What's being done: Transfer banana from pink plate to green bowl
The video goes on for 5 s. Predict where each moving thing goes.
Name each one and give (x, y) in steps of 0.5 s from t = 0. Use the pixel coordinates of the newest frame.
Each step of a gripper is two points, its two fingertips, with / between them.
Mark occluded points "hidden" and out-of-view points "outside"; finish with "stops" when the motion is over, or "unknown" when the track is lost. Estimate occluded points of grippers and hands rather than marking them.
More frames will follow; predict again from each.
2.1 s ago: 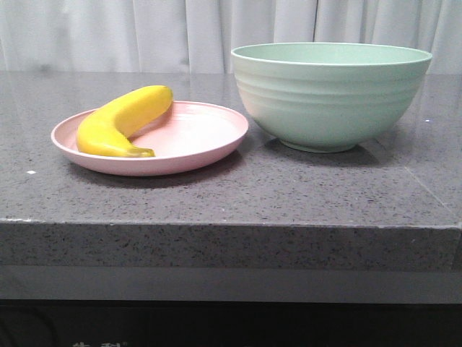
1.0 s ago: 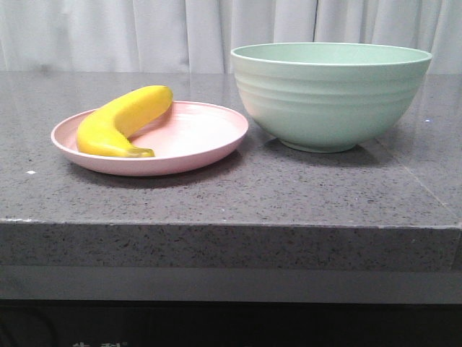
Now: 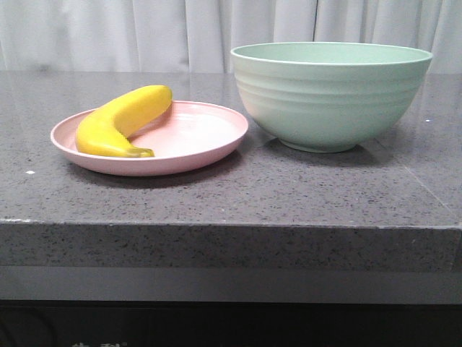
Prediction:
yellow banana: (123, 121) (123, 121) (123, 121) (123, 121) (129, 123) (134, 107) (135, 61) (137, 15) (136, 5) (135, 7) (211, 11)
robot's left gripper: outside outside outside/(32, 44) (74, 105)/(125, 102) (96, 134)/(141, 134) (105, 135)/(130, 135) (120, 29)/(148, 23) outside (153, 1)/outside outside outside

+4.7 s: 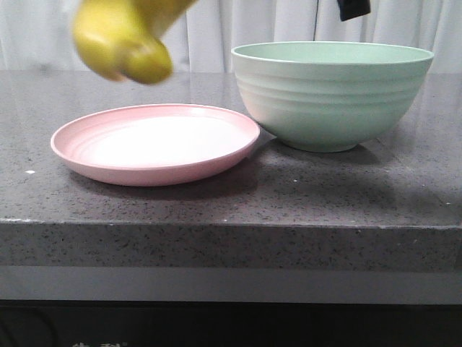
yellow banana: (139, 18) (264, 6) (321, 33) (315, 66) (309, 74) stops
robot's right gripper: outside outside outside/(334, 4) (307, 7)/(336, 16) outside outside outside outside outside outside outside

